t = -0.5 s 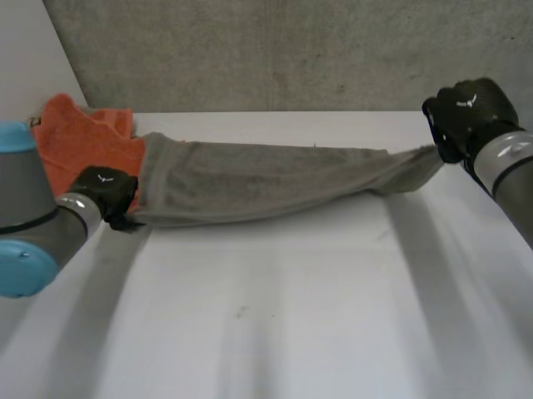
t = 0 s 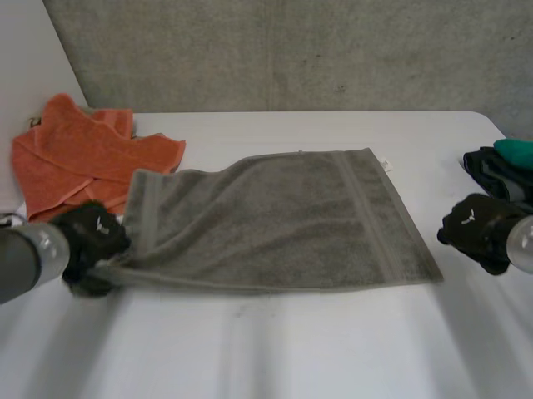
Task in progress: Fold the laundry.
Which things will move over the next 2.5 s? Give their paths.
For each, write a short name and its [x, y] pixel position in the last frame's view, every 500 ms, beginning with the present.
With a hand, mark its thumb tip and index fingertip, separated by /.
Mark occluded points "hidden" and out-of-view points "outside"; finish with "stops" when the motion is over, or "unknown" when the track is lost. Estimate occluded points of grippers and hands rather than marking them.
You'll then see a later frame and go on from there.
gray towel: [274, 224] [269, 223] [264, 222] [265, 209] [269, 186] [274, 164]
left black robot hand: [108, 265]/[99, 277] [112, 258]/[102, 268] [115, 251]/[105, 260] [122, 229]/[113, 237] [132, 197]/[123, 204] [141, 166]/[134, 171]
right black robot hand: [442, 238]/[458, 244] [435, 239]/[449, 246] [428, 241]/[439, 249] [422, 225]/[432, 233] [418, 198]/[425, 205] [413, 171]/[419, 177]

